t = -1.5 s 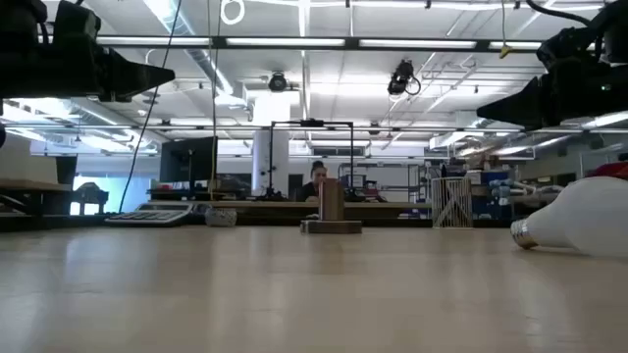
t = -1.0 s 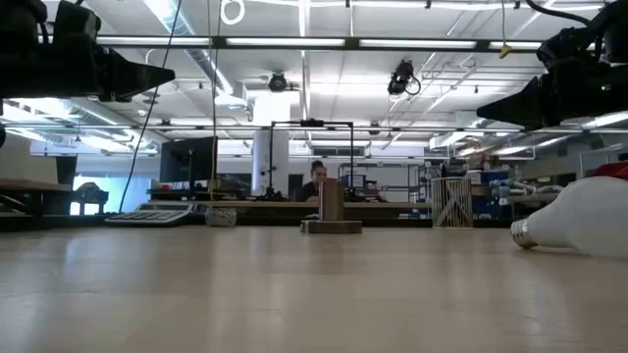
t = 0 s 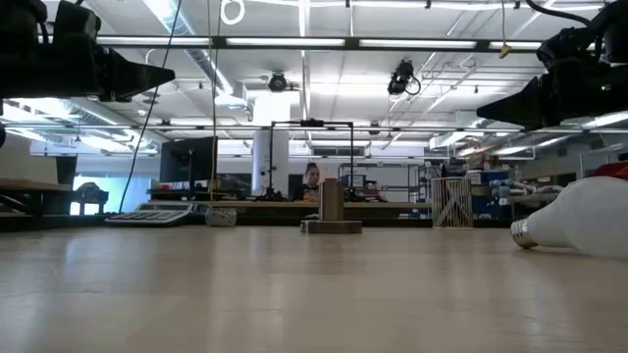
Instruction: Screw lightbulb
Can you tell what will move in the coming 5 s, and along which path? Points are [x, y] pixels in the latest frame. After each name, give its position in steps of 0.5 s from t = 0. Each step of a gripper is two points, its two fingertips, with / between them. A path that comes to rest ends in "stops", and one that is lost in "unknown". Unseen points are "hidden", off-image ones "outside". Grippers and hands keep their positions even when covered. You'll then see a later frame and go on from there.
robot's left gripper: [177, 77]/[177, 77] [176, 69]/[176, 69] [178, 62]/[177, 62] [212, 74]/[212, 73] [274, 68]/[274, 68] [355, 56]/[355, 55] [444, 82]/[444, 82] [541, 84]/[542, 82] [542, 102]/[552, 89] [536, 105]/[553, 90] [579, 8]/outside

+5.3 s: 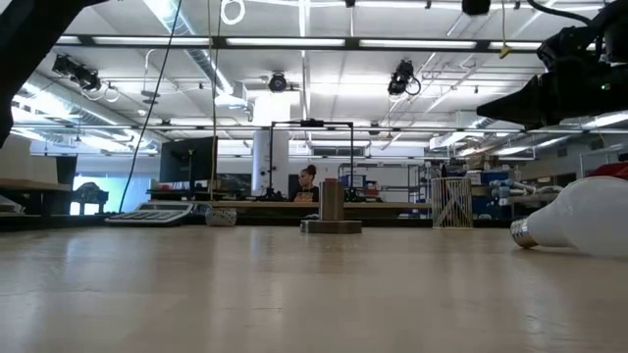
white lightbulb: [583, 218] [583, 218] [583, 218] [583, 218] [583, 218] [578, 218] [556, 217] [506, 216] [414, 215] [499, 215] [582, 217]
robot's left gripper: outside outside outside outside outside outside outside [601, 206]/[601, 206] [505, 222]/[506, 222] [464, 212]/[464, 212] [514, 193]/[517, 193]

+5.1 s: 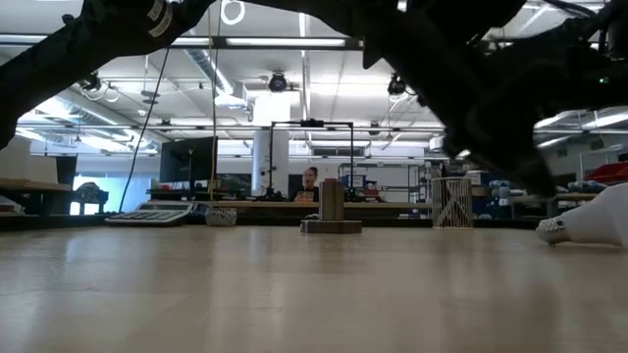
white lightbulb: [599, 218] [599, 217] [592, 217] [586, 217] [590, 216] [594, 216] [600, 217] [607, 218] stops
robot's left gripper: [537, 185]/[542, 185] [546, 225]/[561, 233] [548, 177]/[567, 180] [551, 167]/[572, 159] [538, 194]/[570, 188] [554, 212]/[586, 210] [558, 216]/[574, 217] [567, 174]/[574, 173] [577, 175]/[590, 172] [593, 187]/[626, 188] [568, 195]/[599, 198]

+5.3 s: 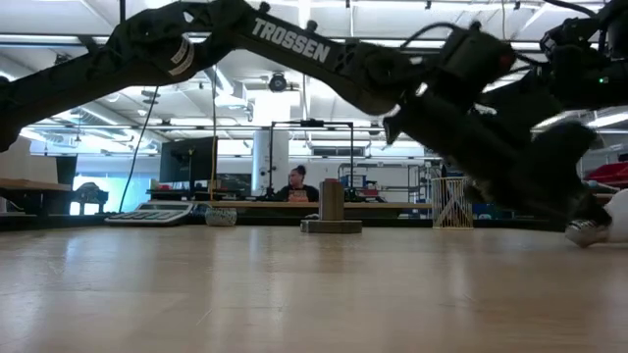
white lightbulb: [610, 219] [623, 234] [622, 235] hidden hidden hidden [620, 91] hidden hidden hidden hidden
robot's left gripper: [564, 212]/[599, 212] [593, 214]/outside [626, 218]/outside outside outside [618, 108]/outside [617, 75]/outside outside outside outside outside
robot's right gripper: [475, 99]/[474, 100] [475, 99]/[474, 100] [475, 99]/[474, 100] [475, 99]/[474, 100] [475, 99]/[474, 100] [474, 99]/[474, 100] [475, 100]/[474, 100] [475, 99]/[474, 100] [475, 99]/[474, 100] [476, 73]/[476, 74] [476, 72]/[475, 76]

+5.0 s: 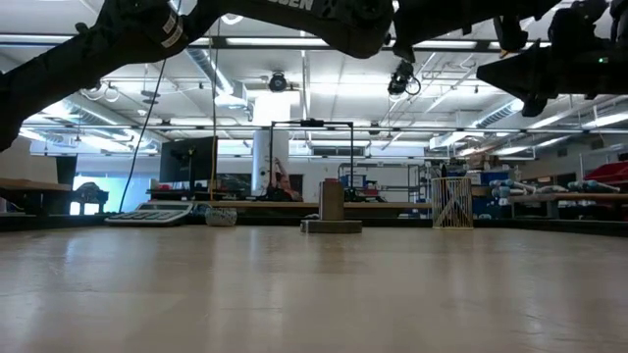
white lightbulb: hidden hidden hidden hidden hidden [432, 3] hidden hidden hidden [362, 5] [321, 2]
robot's left gripper: outside outside outside outside outside outside outside [432, 8]/[437, 3] [396, 9]/[400, 3] [345, 24]/[348, 17] [314, 15]/[315, 7]
robot's right gripper: [476, 72]/[475, 75] [475, 75]/[475, 79] [475, 78]/[475, 83] [475, 82]/[474, 86] [473, 89]/[473, 93] [469, 103]/[469, 106] [467, 109]/[467, 112] [467, 109]/[467, 112] [466, 110]/[466, 113] [458, 97]/[457, 102] [436, 44]/[432, 59]

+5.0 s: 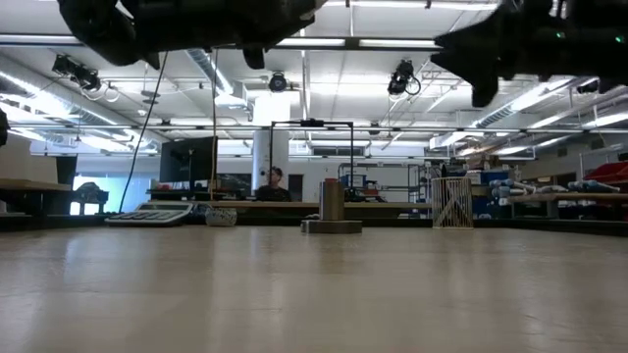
robot's left gripper: [313, 15]/[314, 6] outside outside outside [317, 24]/[316, 10] outside outside outside outside outside outside
robot's right gripper: [432, 40]/[428, 56] outside/[362, 5] outside outside outside outside outside outside outside stops

